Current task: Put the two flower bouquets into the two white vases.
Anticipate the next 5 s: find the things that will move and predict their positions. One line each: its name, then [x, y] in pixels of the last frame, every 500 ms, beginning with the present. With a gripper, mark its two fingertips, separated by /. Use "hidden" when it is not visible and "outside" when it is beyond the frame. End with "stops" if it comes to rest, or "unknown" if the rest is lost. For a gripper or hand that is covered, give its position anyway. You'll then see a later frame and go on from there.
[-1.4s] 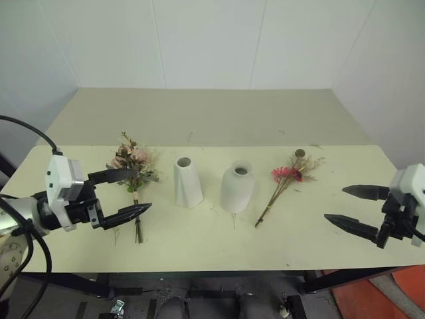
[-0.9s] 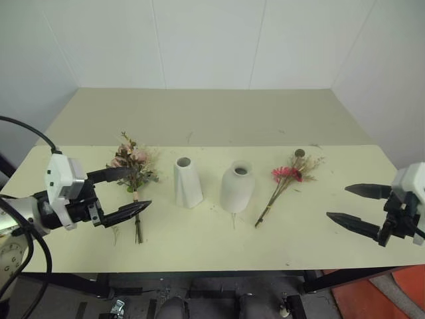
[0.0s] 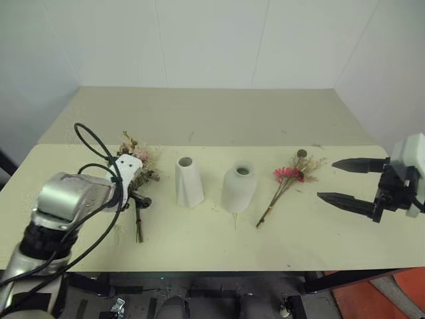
pink rose bouquet: [135, 173] [141, 173] [123, 134] [129, 58] [171, 39] [187, 44] [191, 57] [195, 78] [201, 120] [202, 124] [200, 125]
left gripper: [147, 201]/[127, 195] [146, 202]/[137, 200] [125, 165]/[119, 164] [146, 95]/[140, 94] [187, 87]/[180, 84] [197, 96]/[191, 94] [199, 112]/[193, 108] [197, 132]/[191, 128] [195, 150]/[180, 136] [171, 169]/[155, 150] [166, 194]/[158, 160]
right gripper: [317, 193]/[331, 165] [315, 195]/[329, 165] [313, 198]/[326, 167] [311, 201]/[323, 171] [309, 203]/[323, 173] [309, 203]/[324, 173] [309, 204]/[324, 175] [309, 207]/[324, 177] [309, 205]/[323, 175] [306, 207]/[320, 179] [275, 199]/[288, 188]

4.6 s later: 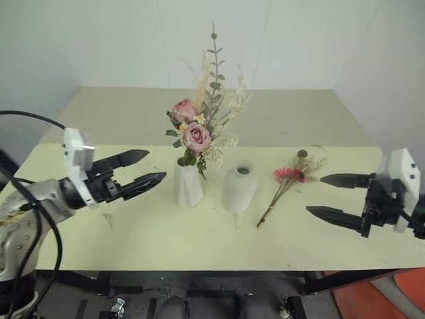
pink rose bouquet: [202, 125] [199, 125] [197, 124] [200, 124] [200, 124] [193, 124] [195, 124] [194, 124] [196, 124] stops
red daisy bouquet: [287, 181] [287, 181] [286, 181] [277, 173] [301, 141] [311, 61] [269, 70] [255, 103] [248, 129] [252, 133] [252, 133]
left gripper: [167, 173]/[150, 152] [165, 199]/[159, 162] [168, 209]/[165, 168] [170, 212]/[165, 170] [174, 213]/[169, 172] [176, 212]/[173, 172] [177, 211]/[173, 171] [177, 211]/[173, 171] [176, 209]/[173, 170] [174, 209]/[171, 170] [169, 205]/[163, 168]
right gripper: [305, 207]/[319, 179] [268, 197]/[280, 191] [267, 195]/[276, 187] [272, 190]/[276, 180] [289, 166]/[293, 159] [285, 108]/[290, 104] [247, 115]/[252, 112] [236, 142]/[243, 139] [237, 164]/[250, 156] [276, 179]/[293, 162] [301, 197]/[315, 179]

